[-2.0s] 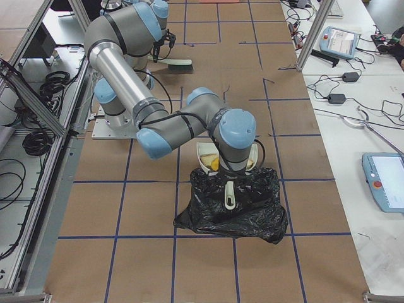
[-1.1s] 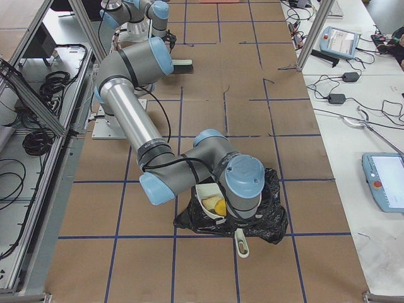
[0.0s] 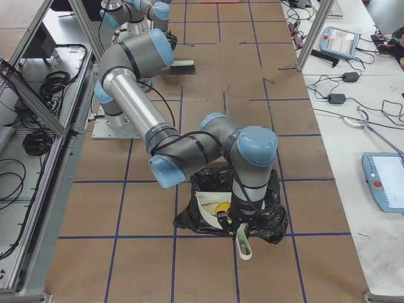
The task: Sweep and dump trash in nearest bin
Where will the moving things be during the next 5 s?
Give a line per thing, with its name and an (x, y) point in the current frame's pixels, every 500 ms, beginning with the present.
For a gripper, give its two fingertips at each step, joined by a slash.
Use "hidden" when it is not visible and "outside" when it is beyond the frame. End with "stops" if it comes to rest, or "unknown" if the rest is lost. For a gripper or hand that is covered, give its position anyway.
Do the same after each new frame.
pale green dustpan: (231, 213) (230, 215) (226, 215) (222, 215) (220, 214) (221, 213) (226, 212) (231, 212) (232, 209) (235, 202) (241, 179)
yellow potato-like lump: (224, 208) (224, 200) (225, 199) (225, 198) (225, 197) (220, 193) (218, 191) (215, 189) stops
large bread slice: (213, 208) (213, 209) (211, 208) (209, 206) (207, 205) (208, 204) (213, 202) (218, 200) (220, 200) stops
small bread piece: hidden hidden hidden hidden hidden (239, 203) hidden hidden hidden (233, 216) (233, 216)
robot's left gripper: (158, 61)/(157, 64) (161, 58)/(160, 64) (163, 55)/(161, 64) (168, 47)/(166, 56) (176, 24)/(175, 32) (194, 1)/(192, 9) outside/(202, 1) outside/(204, 0) stops
robot's right gripper: (234, 239)/(244, 239) (236, 239)/(246, 238) (234, 238)/(244, 238) (229, 238)/(239, 238) (222, 233)/(232, 233) (220, 229)/(231, 229) (227, 226)/(238, 226) (231, 222)/(242, 222) (232, 221)/(243, 221) (234, 208)/(245, 208) (232, 181)/(243, 181)

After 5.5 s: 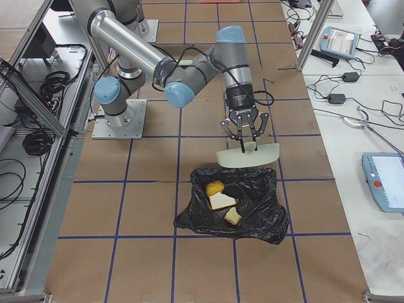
pale green dustpan: (248, 155) (254, 129) (261, 102) (265, 77) (258, 65) (252, 53) (247, 53) (243, 55) (243, 58) (244, 61) (244, 63)
robot's right gripper: (247, 151)/(257, 149) (258, 124)/(267, 121) (255, 97)/(262, 95) (240, 80)/(246, 80) (232, 64)/(235, 66) (225, 54)/(227, 58) (221, 50)/(222, 53) (220, 52)/(221, 55) (220, 58)/(220, 61) (221, 59)/(221, 63) (225, 58)/(226, 61)

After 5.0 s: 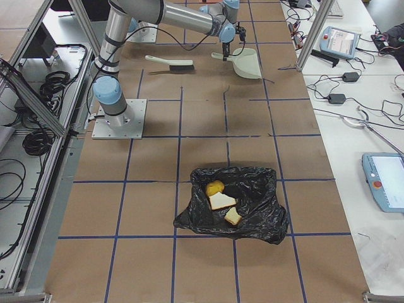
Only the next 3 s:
robot's right gripper: (225, 58)/(226, 61) (226, 58)/(226, 62) (227, 52)/(228, 61) (224, 47)/(225, 56) (218, 47)/(221, 57) (213, 51)/(217, 62) (211, 48)/(214, 60)

